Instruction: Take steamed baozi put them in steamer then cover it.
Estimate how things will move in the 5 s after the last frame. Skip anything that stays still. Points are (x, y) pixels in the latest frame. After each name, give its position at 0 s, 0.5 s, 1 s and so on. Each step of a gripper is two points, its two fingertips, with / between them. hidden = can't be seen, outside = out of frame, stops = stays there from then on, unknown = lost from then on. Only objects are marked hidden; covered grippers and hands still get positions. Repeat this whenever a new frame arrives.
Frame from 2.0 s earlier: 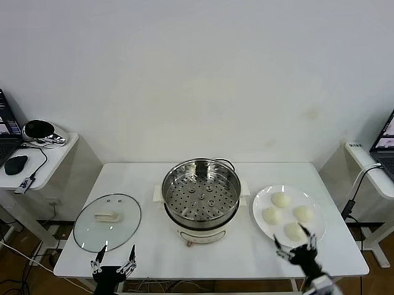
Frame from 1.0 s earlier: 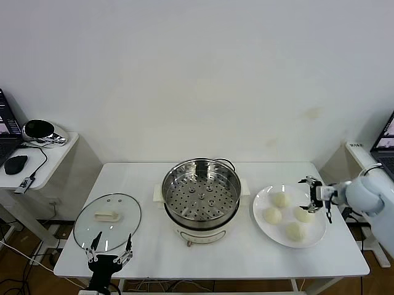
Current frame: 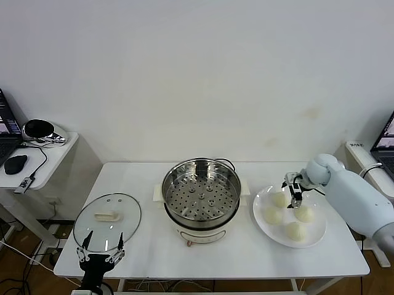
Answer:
white baozi: (281, 200) (281, 200) (282, 197) (283, 194) (255, 166) (227, 156) (203, 171) (202, 175) (200, 179) stops
robot's left gripper: (93, 229)/(123, 231) (94, 229)/(123, 230) (94, 229)/(123, 231) (95, 227)/(124, 229) (97, 224)/(126, 227) (91, 221)/(120, 222) (88, 220)/(117, 222) (87, 220)/(117, 222) (87, 220)/(117, 221) (86, 217)/(116, 219) (88, 214)/(118, 216)
robot's right gripper: (283, 189)/(287, 208) (281, 191)/(285, 208) (282, 193)/(285, 205) (281, 177)/(284, 190) (249, 141)/(255, 156) (207, 158)/(218, 169) (195, 172)/(209, 179) (193, 177)/(208, 182) (190, 170)/(211, 177) (222, 151)/(237, 170) (273, 174)/(281, 197)

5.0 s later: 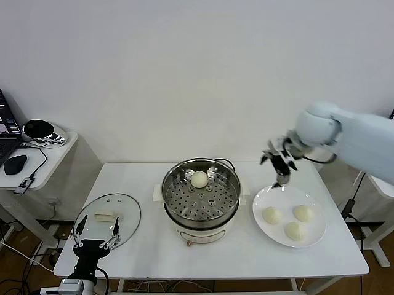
white baozi: (272, 215) (272, 215) (272, 215) (272, 215) (273, 210) (264, 181) (232, 169) (189, 178) (186, 183) (183, 189) (182, 192)
robot's left gripper: (88, 214)/(118, 216) (84, 216)/(115, 217) (81, 219)/(112, 219) (81, 219)/(112, 220) (81, 219)/(112, 219) (83, 216)/(114, 217) (80, 214)/(111, 215) (80, 215)/(110, 215) (79, 215)/(110, 216) (81, 214)/(111, 215) (84, 215)/(114, 216)
robot's right gripper: (273, 174)/(281, 197) (283, 198)/(290, 220) (275, 204)/(280, 224) (271, 206)/(276, 225) (273, 205)/(277, 219) (262, 163)/(266, 178) (217, 156)/(219, 172) (188, 175)/(189, 191) (184, 185)/(184, 200) (191, 169)/(192, 190) (245, 164)/(252, 187)

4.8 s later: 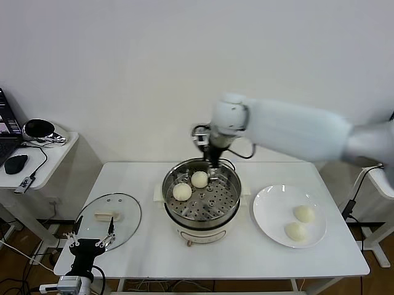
white baozi: (295, 231) (295, 231) (295, 231) (295, 231) (295, 231) (287, 209) (276, 182) (251, 179) (218, 193) (198, 202) (200, 205)
robot's right gripper: (219, 161)/(223, 183) (280, 180)/(289, 203) (302, 211)/(312, 233) (298, 219)/(307, 241) (293, 222)/(301, 242) (295, 217)/(301, 234) (279, 174)/(284, 190) (226, 157)/(235, 173) (191, 188)/(207, 200) (190, 202)/(207, 209) (192, 205)/(211, 212)

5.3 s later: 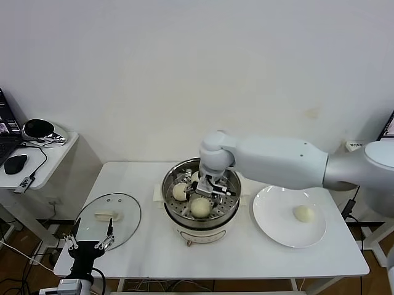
white baozi: (303, 213) (303, 213) (303, 213) (303, 213) (303, 213) (304, 213) (304, 212) (305, 195) (270, 169) (225, 173) (219, 183)
robot's left gripper: (81, 216)/(112, 217) (82, 214)/(113, 215) (87, 213)/(117, 215) (88, 217)/(118, 219) (88, 219)/(118, 221) (89, 219)/(119, 222) (89, 219)/(119, 221) (89, 218)/(119, 220) stops
robot's right gripper: (191, 198)/(214, 207) (223, 175)/(245, 189) (287, 176)/(300, 198) (313, 197)/(321, 219) (306, 204)/(312, 224) (303, 203)/(307, 223) (304, 205)/(307, 220) (302, 184)/(305, 199) (262, 158)/(265, 175) (224, 167)/(225, 184) (220, 178)/(219, 194)

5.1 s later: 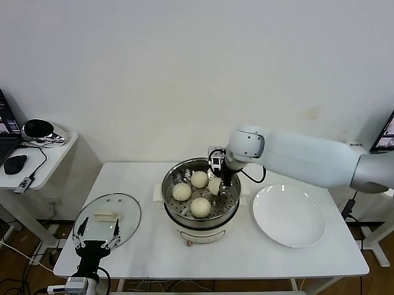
robot's left gripper: (89, 216)/(118, 217) (88, 215)/(118, 217) (88, 214)/(118, 216) (88, 215)/(118, 216) (80, 214)/(112, 215) (83, 216)/(104, 228) (92, 212)/(100, 226) (98, 202)/(102, 216) (104, 199)/(106, 213) (105, 194)/(108, 208) (105, 198)/(107, 205)
robot's right gripper: (220, 180)/(220, 196) (221, 179)/(220, 199) (224, 166)/(223, 189) (229, 152)/(218, 175) (264, 153)/(242, 168) (326, 183)/(297, 186) (358, 200)/(326, 197) (364, 206)/(331, 202) (363, 208)/(331, 204) (361, 210)/(329, 206) (357, 210)/(325, 206)

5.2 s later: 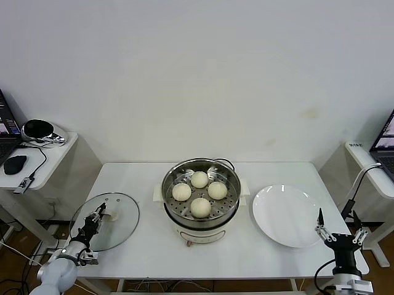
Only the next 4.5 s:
glass lid with cream handle: (105, 222) (95, 216) (84, 197) (124, 178) (167, 179) (193, 186) (200, 189) stops
robot's left gripper: (105, 201)/(106, 204) (94, 195)/(95, 196) (80, 174)/(81, 175) (119, 154)/(120, 156) (170, 155)/(170, 156) (195, 161)/(195, 162) (201, 164)/(201, 166) (203, 165)/(203, 167) (201, 166)/(201, 168) (198, 164)/(200, 174)
robot's right gripper: (354, 210)/(322, 206) (349, 209)/(317, 207) (341, 208)/(310, 206) (335, 208)/(304, 206) (326, 207)/(296, 207) (325, 209)/(295, 208) (323, 209)/(293, 209) (322, 210)/(292, 210) stops

